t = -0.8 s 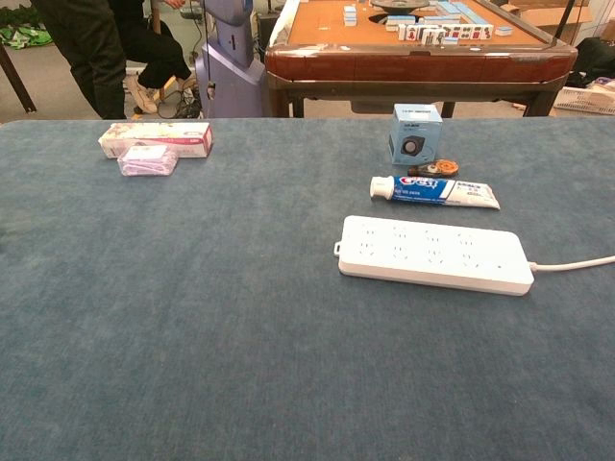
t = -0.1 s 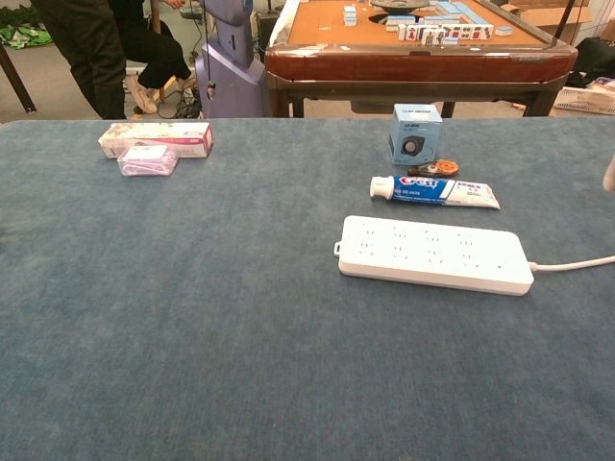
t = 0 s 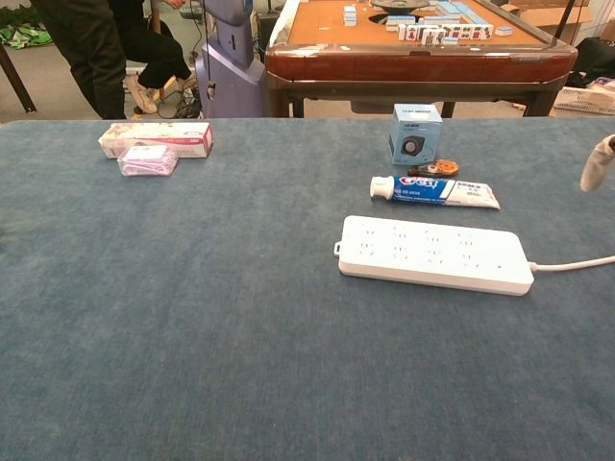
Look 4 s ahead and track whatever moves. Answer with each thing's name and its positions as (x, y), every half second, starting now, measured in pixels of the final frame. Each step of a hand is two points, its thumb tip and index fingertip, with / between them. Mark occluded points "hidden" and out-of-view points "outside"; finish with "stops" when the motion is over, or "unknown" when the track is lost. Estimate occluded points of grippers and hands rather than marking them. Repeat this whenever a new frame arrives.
white five-fingered robot hand: (613, 168)/(587, 187) (557, 181)/(519, 206) (529, 211)/(501, 233) (523, 224)/(497, 247) (517, 228)/(494, 251) (522, 219)/(496, 242) (530, 207)/(499, 230) outside outside

